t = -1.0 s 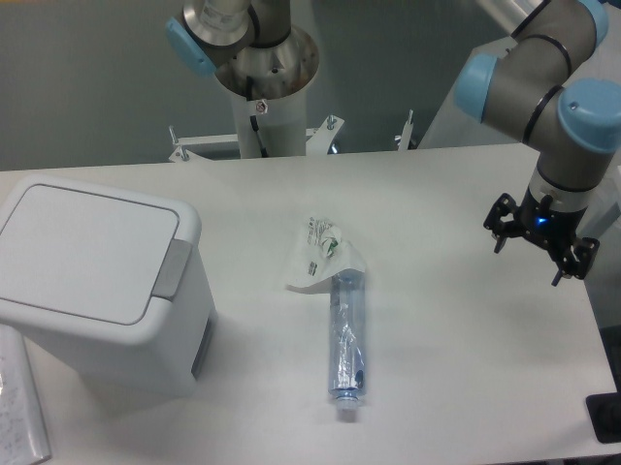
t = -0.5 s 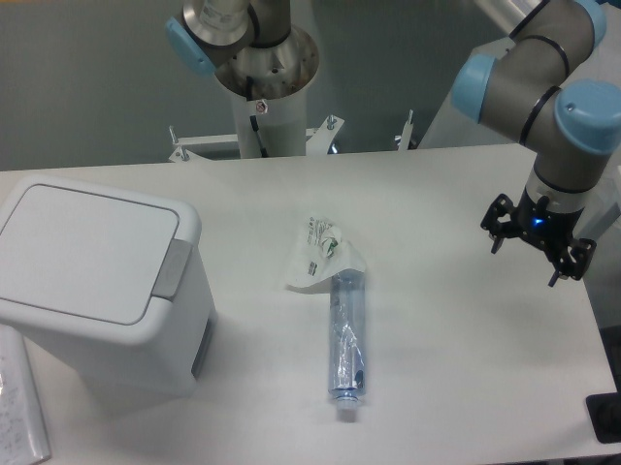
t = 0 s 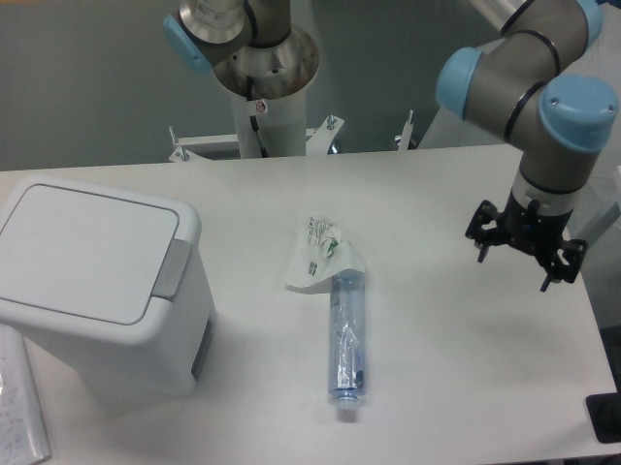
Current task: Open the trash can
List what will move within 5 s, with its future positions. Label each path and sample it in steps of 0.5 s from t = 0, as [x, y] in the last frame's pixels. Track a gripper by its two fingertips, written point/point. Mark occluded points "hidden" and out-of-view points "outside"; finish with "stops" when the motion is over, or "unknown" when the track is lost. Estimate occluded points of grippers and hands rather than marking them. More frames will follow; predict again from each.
gripper: [549, 281]/[490, 256] [518, 302]/[454, 285] [491, 315]/[422, 306] [451, 320]/[379, 318] [389, 319]/[315, 315] [314, 304]/[239, 297] [281, 304]/[205, 293] [264, 305]/[189, 294] [247, 289]/[175, 277] [263, 289]/[193, 281] [271, 291]/[200, 285]

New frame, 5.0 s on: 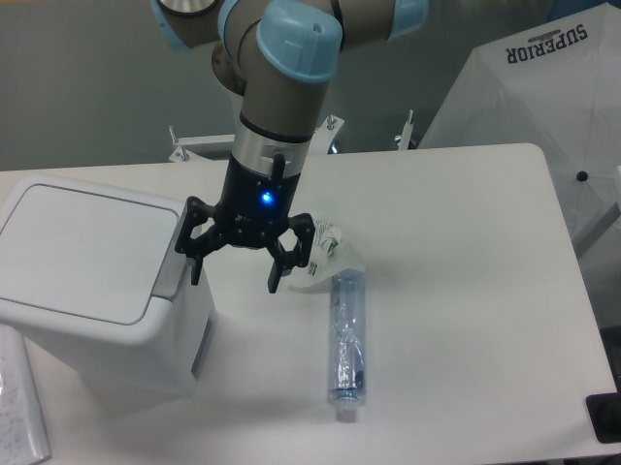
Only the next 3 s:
gripper: [271, 291]/[200, 285] [268, 291]/[196, 284] [259, 291]/[188, 284] [257, 293]/[187, 287] [258, 296]/[185, 289] [316, 299]/[235, 293] [418, 323]/[342, 312]

